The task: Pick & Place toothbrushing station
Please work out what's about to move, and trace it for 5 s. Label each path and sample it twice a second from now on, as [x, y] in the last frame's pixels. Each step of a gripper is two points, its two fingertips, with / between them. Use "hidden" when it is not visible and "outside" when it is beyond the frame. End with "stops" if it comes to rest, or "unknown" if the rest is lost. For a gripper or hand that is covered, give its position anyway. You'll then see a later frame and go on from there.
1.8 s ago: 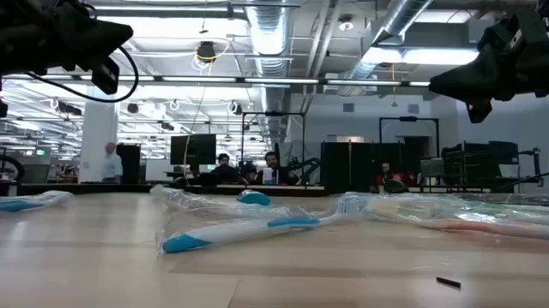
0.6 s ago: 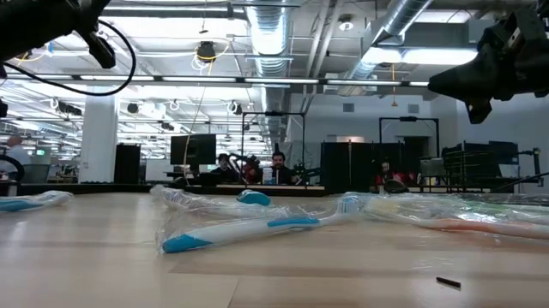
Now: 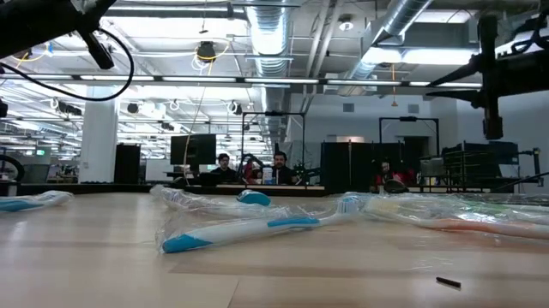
robot's left gripper: outside outside outside outside [205, 31]/[205, 30] [194, 96]/[195, 96] [194, 138]/[194, 138] [180, 156]/[180, 156] [170, 166]/[181, 165] [205, 151]/[215, 147] [173, 166]/[184, 166]
robot's right gripper: [427, 87]/[427, 93] [429, 81]/[429, 86] [443, 18]/[440, 23] outside outside outside outside outside stops

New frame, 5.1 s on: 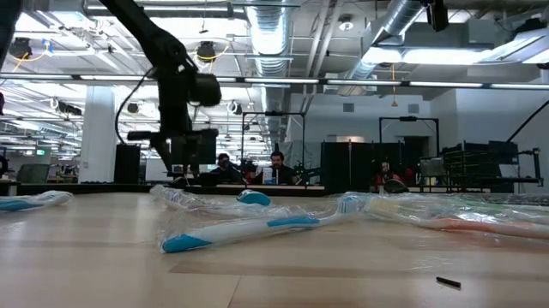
small white toothpaste tube: [172, 191] [172, 191] [172, 191] [174, 191] [173, 192] [181, 181] [202, 150] hidden hidden hidden hidden
robot's left gripper: [172, 175]/[184, 175] [165, 179]/[183, 178] [164, 190]/[182, 190] [165, 197]/[180, 197] [177, 191]/[178, 191] [186, 180]/[186, 180] [208, 155]/[208, 155] [250, 64]/[250, 64] outside outside outside

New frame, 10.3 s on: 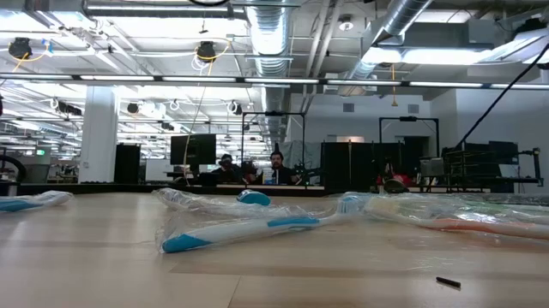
small white toothpaste tube: hidden hidden hidden hidden hidden hidden [440, 18] [448, 42] [450, 77] [446, 109] [447, 114]
robot's right gripper: outside outside outside outside outside outside outside [445, 23]/[446, 23] [450, 56]/[451, 56] [441, 90]/[441, 90] [442, 92]/[443, 91]

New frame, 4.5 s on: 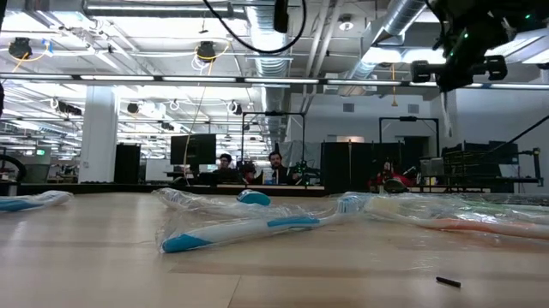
small white toothpaste tube: [446, 109] [447, 114] [447, 120] [447, 127] [448, 133] [450, 137] [451, 141] [448, 150] stops
robot's right gripper: [441, 90]/[441, 90] [442, 92]/[443, 91] [443, 100]/[445, 100] [444, 103]/[445, 103] [445, 112]/[446, 112] [440, 114]/[441, 114] [447, 117]/[449, 117] [447, 135]/[448, 135] [448, 140]/[449, 140] [441, 142]/[451, 141] [433, 134]/[457, 133]

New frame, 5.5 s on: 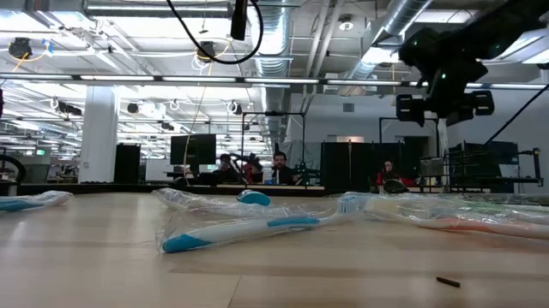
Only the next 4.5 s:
robot's right gripper: [421, 124]/[444, 124] [391, 93]/[409, 100] [384, 42]/[388, 68] outside outside [506, 4]/[503, 59] [519, 148]/[511, 156] [488, 195]/[474, 196] [500, 222]/[485, 218] [497, 219]/[496, 219]

